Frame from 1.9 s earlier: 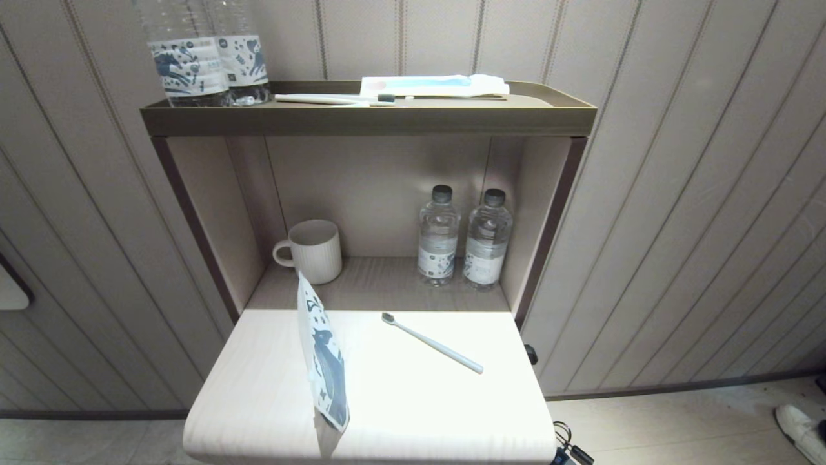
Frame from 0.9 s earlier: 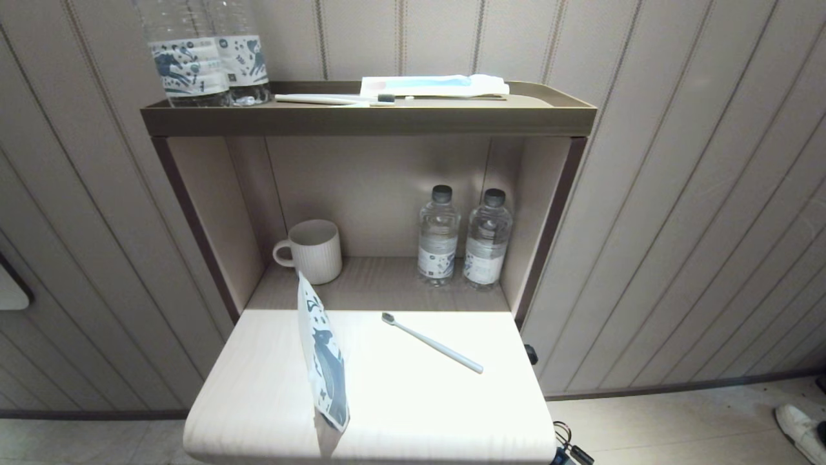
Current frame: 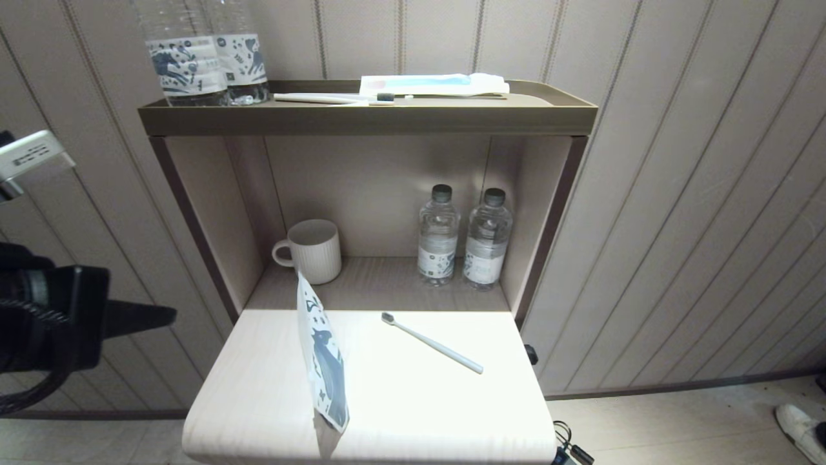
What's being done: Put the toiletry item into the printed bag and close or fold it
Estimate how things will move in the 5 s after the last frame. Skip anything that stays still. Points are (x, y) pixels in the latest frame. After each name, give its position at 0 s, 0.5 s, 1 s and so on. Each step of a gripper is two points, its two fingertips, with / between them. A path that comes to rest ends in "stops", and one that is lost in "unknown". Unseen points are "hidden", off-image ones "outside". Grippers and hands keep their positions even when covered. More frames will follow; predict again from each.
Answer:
white zip bag with blue horse print: (324, 355) (324, 355) (324, 355) (324, 355) (323, 356) (321, 354) (316, 305) (320, 266) (350, 284) (374, 302) (391, 305)
robot's left gripper: (166, 313)/(172, 313) (245, 286)/(298, 275) (282, 373)/(348, 340) (285, 391)/(359, 354) (294, 388)/(344, 366) (316, 380)/(322, 378) (311, 366)/(317, 365) (288, 313)/(294, 316) (312, 337)/(316, 342) (330, 349)/(334, 354) (339, 349)/(342, 355)

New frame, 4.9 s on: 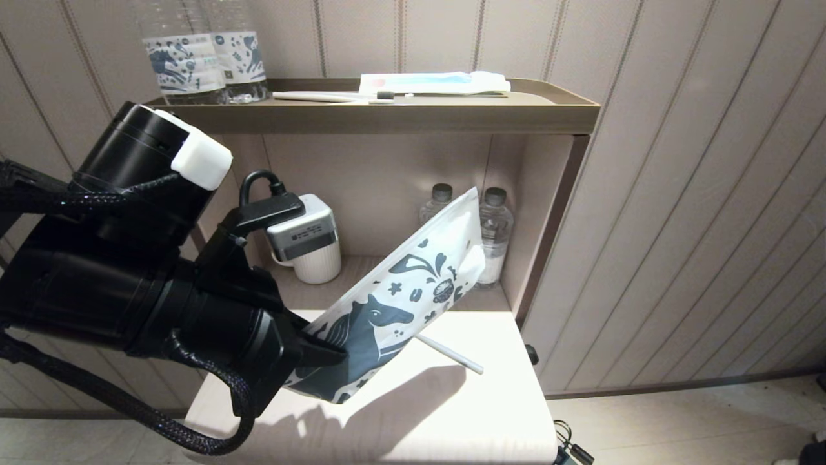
white zip bag with blue horse print: (390, 302) (397, 324) (412, 339) (427, 358) (435, 381) (436, 390) (436, 393) (438, 394) stops
robot's left gripper: (339, 347)/(342, 353) (343, 362)/(346, 368) (351, 360)/(354, 366) (351, 382)/(352, 390) (357, 401)/(357, 410) (357, 406)/(358, 414) (355, 410)/(355, 419) (361, 410)/(361, 419) (364, 411)/(364, 419) stops
robot's right gripper: outside outside outside outside (677, 403)/(668, 372) (578, 397)/(573, 329) (564, 432)/(542, 337) (548, 445)/(518, 338) (518, 439)/(494, 337) (500, 412)/(487, 318) (488, 419)/(477, 327)

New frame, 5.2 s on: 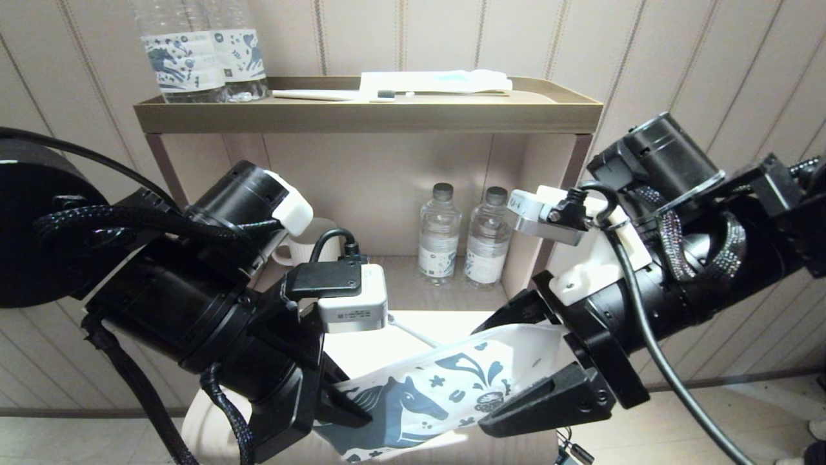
white zip bag with blue horse print: (443, 391) (442, 392) (442, 393) (441, 394) (441, 397) (442, 397) (445, 399) (449, 397) (452, 391) (452, 381) (452, 373)
robot's left gripper: (367, 407)/(367, 416) (364, 408)/(365, 416) (365, 407)/(365, 415) (364, 409)/(365, 417) (364, 411)/(365, 420) (365, 411)/(365, 419) (366, 412)/(366, 420) (364, 416)/(365, 425) (383, 380)/(386, 411) (362, 329)/(374, 383) (340, 337)/(355, 395)
robot's right gripper: (481, 426)/(469, 336) (481, 400)/(472, 317) (490, 397)/(477, 313) (492, 403)/(479, 323) (491, 404)/(478, 318) (485, 388)/(476, 326) (478, 358)/(478, 355) (480, 365)/(479, 362) (479, 370)/(478, 366) (484, 351)/(483, 348) (501, 334)/(500, 331)

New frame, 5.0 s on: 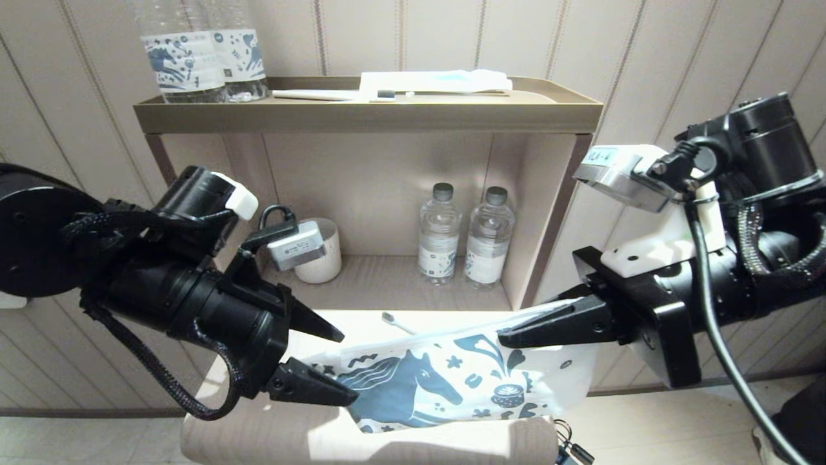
white zip bag with blue horse print: (452, 373) (474, 368) (490, 386) (499, 365) (484, 346) (467, 336) (460, 329) (460, 324) (454, 319) (445, 320) (439, 318)
robot's left gripper: (340, 337)/(355, 395) (333, 310)/(360, 354) (329, 307)/(358, 346) (343, 277)/(371, 312) (352, 281)/(376, 320) (361, 287)/(380, 328) (361, 288)/(380, 329) (361, 289)/(379, 325) (368, 303)/(369, 305) stops
robot's right gripper: (501, 334)/(500, 331) (520, 341)/(519, 338) (538, 349)/(536, 345) (543, 309)/(541, 306) (527, 304)/(525, 302) (512, 285)/(511, 283) (510, 285)/(508, 283) (512, 279)/(511, 277) (504, 286)/(503, 284) (484, 301)/(483, 299) (480, 302)/(480, 300)

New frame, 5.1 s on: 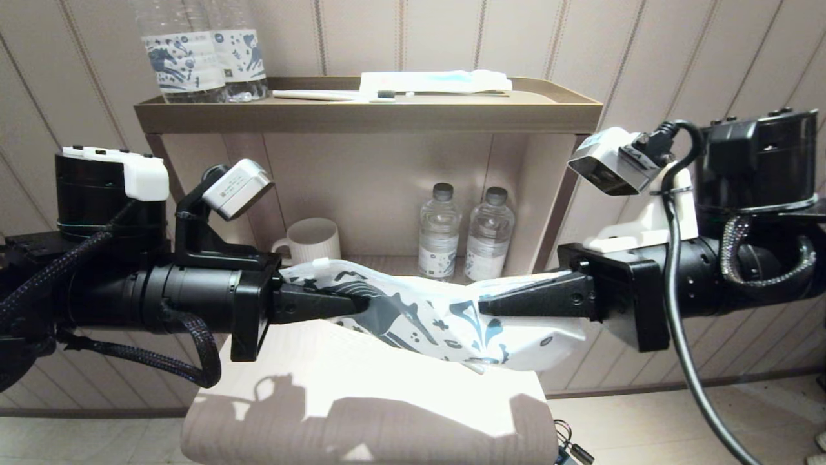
white zip bag with blue horse print: (439, 318) (442, 319) (426, 354) (436, 329) (452, 322) (470, 330) (475, 332) (479, 335) (482, 338) stops
robot's left gripper: (367, 299)/(367, 300) (368, 307)/(369, 308) (358, 334)/(358, 335) (362, 302)/(362, 304) (379, 296)/(380, 297) (387, 307)/(388, 309) (390, 310)/(391, 311) (393, 311)/(393, 312) stops
robot's right gripper: (480, 302)/(479, 298) (483, 304)/(475, 279) (478, 283)/(479, 254) (458, 228)/(461, 211) (406, 240)/(431, 223) (381, 242)/(433, 213) (385, 236)/(420, 216) (385, 242)/(387, 241) (368, 259)/(370, 258) (348, 269)/(387, 242) (334, 302)/(390, 255)

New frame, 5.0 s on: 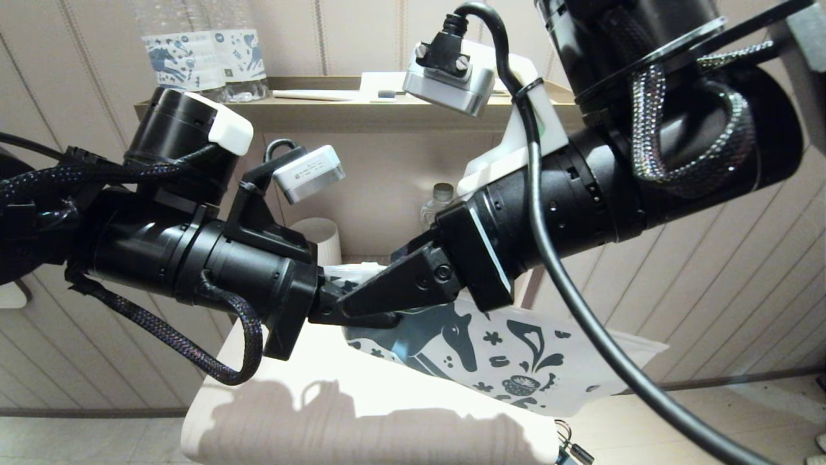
white zip bag with blue horse print: (484, 341) (484, 341) (484, 341) (484, 341) (484, 341) (484, 341) (481, 349) (480, 362) (486, 366) (490, 361) (490, 358)
robot's right gripper: (334, 302)/(390, 255) (328, 312)/(391, 258) (318, 317)/(385, 261) (323, 312)/(380, 263) (319, 320)/(382, 265) (328, 315)/(377, 272) (356, 296)/(359, 292) (360, 304)/(364, 300) (401, 305)/(404, 301) (453, 318)/(455, 315) (545, 328)/(545, 326)

